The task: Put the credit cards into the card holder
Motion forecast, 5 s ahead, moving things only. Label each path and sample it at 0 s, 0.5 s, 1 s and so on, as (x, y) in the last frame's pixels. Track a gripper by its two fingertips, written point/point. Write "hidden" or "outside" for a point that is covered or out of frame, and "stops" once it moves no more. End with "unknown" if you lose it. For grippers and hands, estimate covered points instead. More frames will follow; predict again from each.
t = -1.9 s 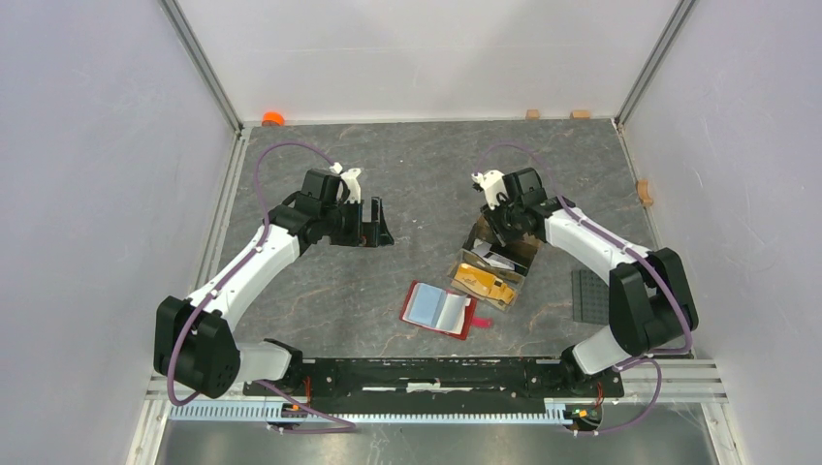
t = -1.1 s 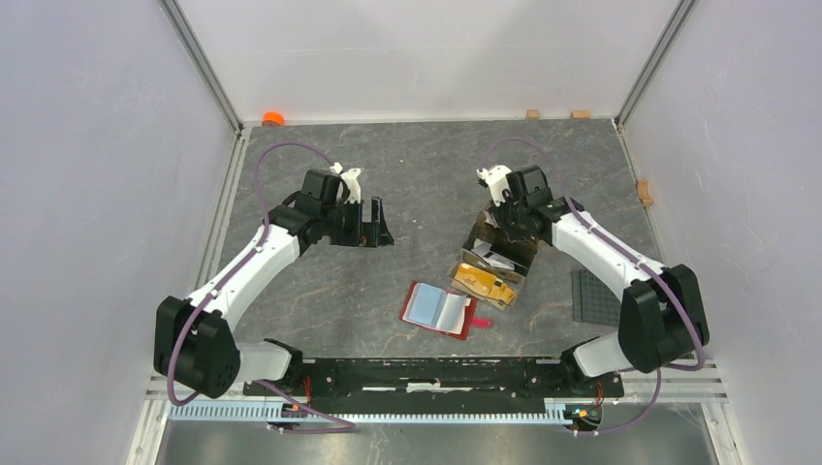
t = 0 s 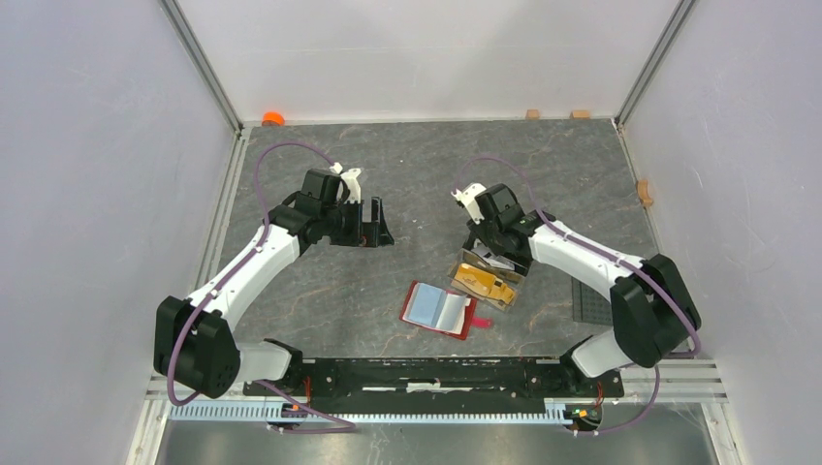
black credit card: hidden hidden (484, 224) (453, 281) (438, 309) (434, 297) (433, 280) (442, 288) (456, 315) (470, 301) (476, 292)
clear plastic card box: (497, 257) (497, 257) (497, 257) (497, 257) (497, 257) (497, 257) (497, 257) (497, 256) (498, 253) (507, 243) (515, 235)
robot's left gripper: (363, 240)/(392, 241) (363, 240)/(392, 241) (376, 243)/(402, 250) (408, 269)/(422, 296) (423, 299)/(426, 309) (424, 311)/(424, 311) (424, 281)/(424, 281) (412, 285)/(433, 289) (394, 303)/(420, 306) (396, 302)/(420, 307) (401, 299)/(423, 304)
robot's right gripper: (493, 243)/(501, 237) (500, 239)/(500, 239) (496, 232)/(496, 232) (464, 291)/(464, 291) (454, 316)/(454, 316) (446, 304)/(455, 279) (435, 282)/(437, 277) (436, 283)/(436, 283) (455, 320)/(455, 320) (465, 305)/(465, 305) (482, 287)/(482, 287)

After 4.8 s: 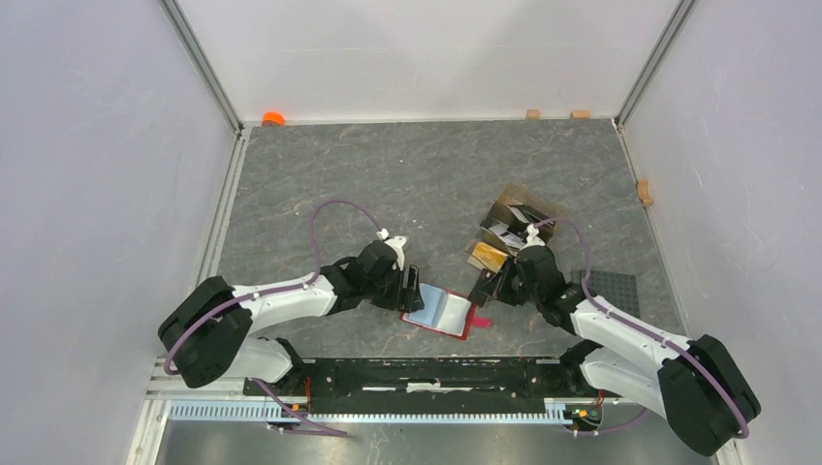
black credit card: (482, 288) (464, 300) (453, 305) (449, 310) (447, 311) (446, 310) (447, 313) (447, 318) (446, 322) stops
robot's right gripper: (483, 288)/(483, 288) (463, 301)/(463, 301) (452, 309)/(452, 309) (448, 311)/(448, 311) (445, 313)/(445, 313) (446, 312)/(446, 312) (445, 314)/(445, 314) (447, 320)/(447, 320) stops

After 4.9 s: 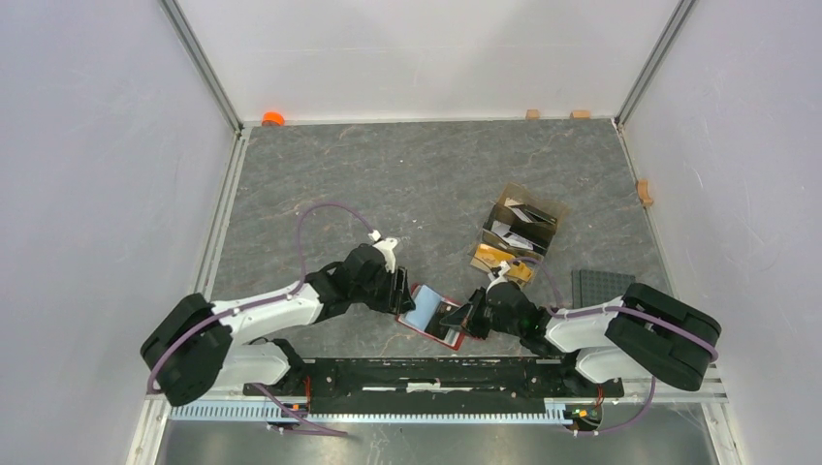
black credit card: (441, 321) (440, 320) (438, 319) (437, 316) (438, 311) (440, 305) (437, 309) (435, 313) (434, 314) (434, 312) (430, 306)
robot's right gripper: (442, 322)/(442, 322) (440, 321)/(440, 321) (440, 320)/(440, 320) (439, 319)/(439, 319) (438, 314)/(438, 314) (442, 306)/(442, 306) (439, 314)/(439, 314) (436, 318)/(436, 318) (434, 315)/(434, 315) (435, 312)/(435, 312) (427, 306)/(427, 306)

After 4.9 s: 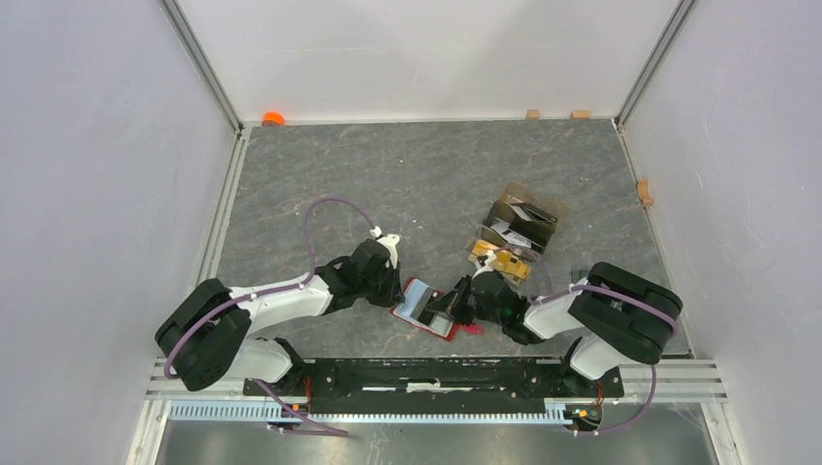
red card holder wallet: (428, 308) (428, 302) (438, 302) (448, 302) (450, 302) (451, 302) (451, 302) (451, 302) (451, 302) (447, 302) (437, 303)
robot's right gripper: (429, 307)/(429, 307) (427, 300)/(430, 301) (439, 297)/(446, 300) (445, 294)/(465, 295) (444, 298)/(461, 297) (434, 298)/(447, 296) (435, 287)/(455, 284) (489, 285)/(506, 285) (497, 299)/(506, 299) (490, 289)/(490, 289) (434, 295)/(434, 295)

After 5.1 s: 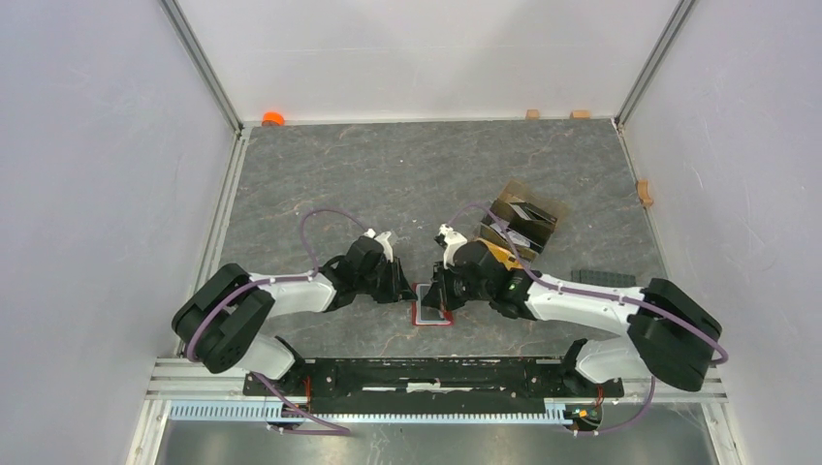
red card holder wallet: (434, 303) (440, 303) (447, 303) (448, 302) (449, 300) (447, 303) (446, 306) (448, 307) stops
robot's left gripper: (413, 297)/(416, 297) (400, 292)/(405, 291) (395, 292)/(400, 291) (395, 293)/(400, 292) (400, 301)/(404, 300) (419, 299)/(421, 299) (415, 299)/(419, 298) (414, 292)/(428, 289) (428, 291)/(436, 290) stops
robot's right gripper: (423, 301)/(423, 301) (418, 259)/(434, 250) (499, 285)/(512, 283) (493, 299)/(507, 299) (493, 295)/(493, 295) (455, 295)/(455, 295) (429, 312)/(429, 312) (424, 312)/(424, 312) (424, 317)/(432, 312) (455, 284)/(466, 280) (459, 307)/(467, 304)

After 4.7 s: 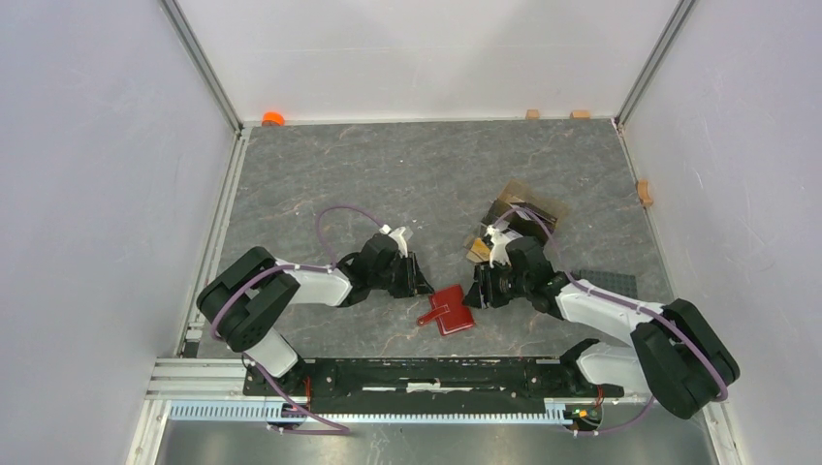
red card holder wallet: (451, 311) (447, 314) (441, 316) (430, 273) (424, 287) (420, 318) (426, 315) stops
robot's left gripper: (428, 292)/(433, 291) (427, 295)/(429, 294) (424, 296)/(426, 296) (373, 244)/(398, 239) (348, 251)/(375, 245) (369, 276)/(393, 272) (398, 289)/(418, 292) (407, 296)/(425, 301) (414, 321)/(429, 325) (390, 304)/(413, 303) (395, 302)/(403, 302)
robot's right gripper: (463, 302)/(472, 300) (449, 312)/(457, 311) (444, 313)/(444, 313) (431, 254)/(431, 254) (429, 289)/(429, 289) (425, 310)/(444, 285) (446, 327)/(463, 323) (437, 330)/(449, 330) (444, 296)/(457, 296) (446, 303)/(463, 301) (441, 316)/(455, 314)

